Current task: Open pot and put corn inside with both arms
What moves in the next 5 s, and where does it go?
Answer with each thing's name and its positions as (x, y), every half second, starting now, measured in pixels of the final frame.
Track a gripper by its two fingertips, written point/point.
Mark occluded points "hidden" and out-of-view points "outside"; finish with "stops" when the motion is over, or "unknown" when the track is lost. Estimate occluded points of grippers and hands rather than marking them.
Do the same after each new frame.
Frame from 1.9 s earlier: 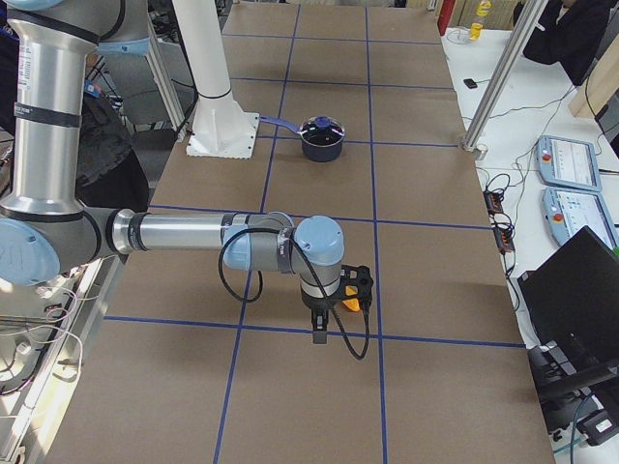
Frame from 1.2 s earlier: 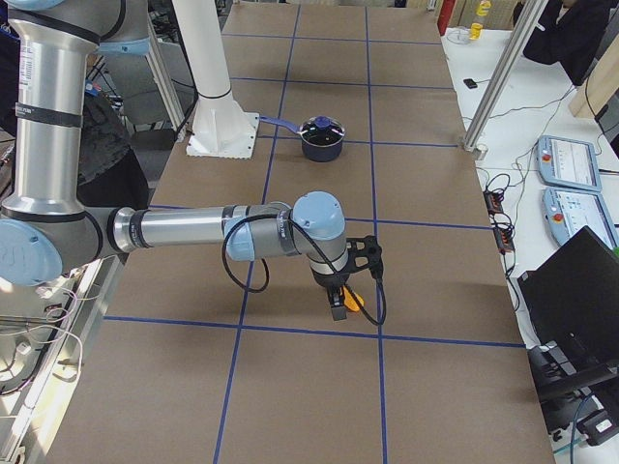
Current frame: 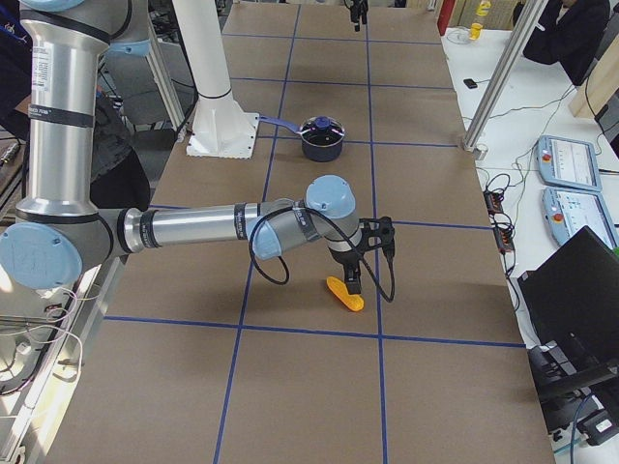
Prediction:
glass lid with blue knob: (322, 130) (322, 130) (322, 130) (322, 130) (322, 130) (322, 130) (322, 130) (322, 129) (323, 129) (325, 120) (328, 93)
robot's left gripper: (363, 29)/(357, 36) (353, 65)/(351, 74) (326, 96)/(325, 107) (324, 109)/(323, 122) (325, 115)/(323, 128) (322, 117)/(320, 131) (324, 119)/(320, 132) (326, 120)/(322, 133) (327, 123)/(323, 132) (329, 114)/(326, 123) (333, 81)/(327, 89)

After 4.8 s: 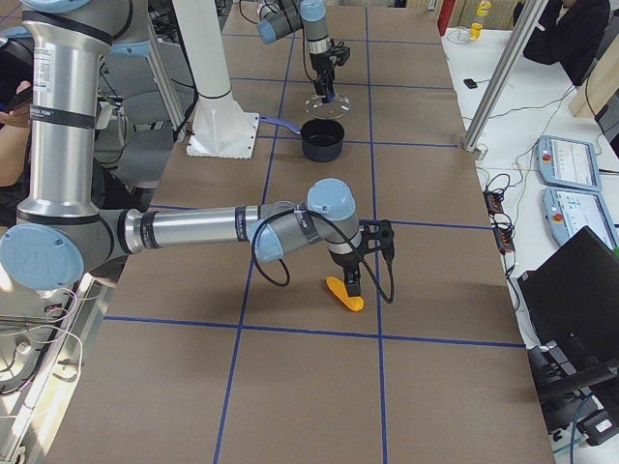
glass lid with blue knob: (327, 105) (329, 69) (331, 55) stops
robot's left gripper: (332, 94)/(327, 102) (335, 60)/(327, 67) (337, 42)/(328, 47) (338, 43)/(330, 47) (339, 44)/(329, 48) (346, 31)/(336, 37) outside/(345, 5) outside stops
robot's right gripper: (355, 259)/(357, 291) (355, 260)/(357, 292) (354, 260)/(357, 292) (355, 259)/(357, 291) (355, 258)/(358, 290) (355, 258)/(358, 290) (355, 258)/(358, 290) (350, 260)/(350, 291) (354, 266)/(347, 293) (368, 278)/(360, 302) (367, 284)/(359, 307)

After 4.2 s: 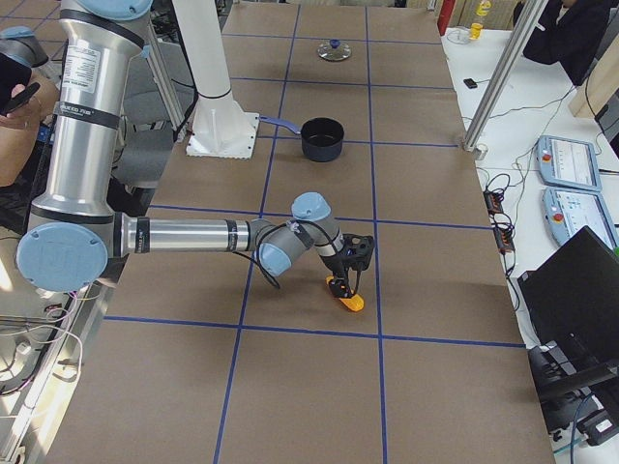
yellow corn cob: (345, 294) (345, 294) (345, 294) (345, 294) (345, 294) (345, 293) (344, 289) (345, 247) (345, 205) (340, 169) (327, 141)
robot's right gripper: (357, 272)/(350, 298) (370, 280)/(361, 303) (366, 284)/(358, 306) (365, 279)/(357, 302) (356, 290)/(349, 313) (362, 284)/(356, 307) (361, 289)/(355, 310) (364, 280)/(362, 291) (364, 220)/(363, 230) (355, 152)/(354, 163) (337, 119)/(336, 129)

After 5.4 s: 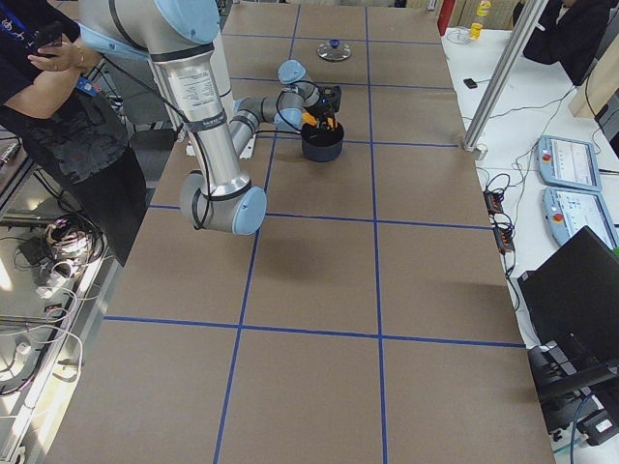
yellow corn cob: (318, 121) hidden hidden hidden hidden (323, 140) stops
robot's right gripper: (332, 122)/(331, 131) (335, 117)/(332, 136) (368, 126)/(365, 146) (394, 174)/(398, 197) (367, 250)/(373, 281) (341, 287)/(341, 322) (334, 294)/(334, 329) (332, 297)/(330, 332) (334, 295)/(333, 331) stops

